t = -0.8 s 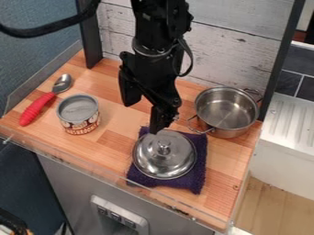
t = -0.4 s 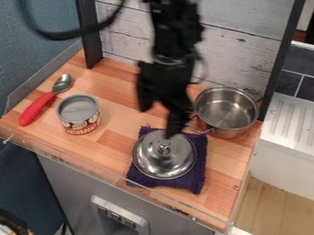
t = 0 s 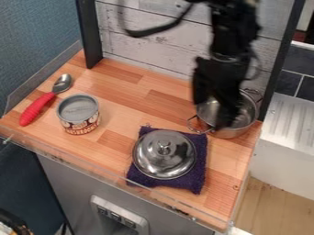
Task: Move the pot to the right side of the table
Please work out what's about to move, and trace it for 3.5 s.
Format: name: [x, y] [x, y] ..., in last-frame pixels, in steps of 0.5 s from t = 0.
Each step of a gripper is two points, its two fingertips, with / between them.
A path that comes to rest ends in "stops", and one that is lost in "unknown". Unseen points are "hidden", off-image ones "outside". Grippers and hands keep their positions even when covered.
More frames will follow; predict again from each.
silver metal pot: [226, 112] [226, 112] [224, 111] [221, 109] [206, 90] [160, 74] [134, 83] [128, 90]
black robot gripper: [199, 103]/[220, 129] [220, 109]/[237, 132] [231, 119]/[240, 135] [228, 121]/[233, 131] [216, 98]/[220, 105] [173, 81]/[176, 88] [145, 87]/[150, 95] [136, 88]/[145, 96]

